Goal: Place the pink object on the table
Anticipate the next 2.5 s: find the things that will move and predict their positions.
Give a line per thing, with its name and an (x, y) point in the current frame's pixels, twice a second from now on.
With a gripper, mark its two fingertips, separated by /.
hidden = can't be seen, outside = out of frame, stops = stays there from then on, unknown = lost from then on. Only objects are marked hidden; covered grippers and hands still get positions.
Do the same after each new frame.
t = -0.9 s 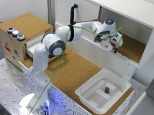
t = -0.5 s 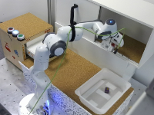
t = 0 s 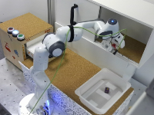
pink block: (114, 46) (111, 48) (102, 54) (91, 61) (84, 68) (81, 71)
gripper: (117, 45)/(114, 43) (114, 48)/(111, 46) (105, 53)/(103, 51) (94, 59)/(91, 57) (85, 67)/(83, 66) (83, 69)/(81, 68)

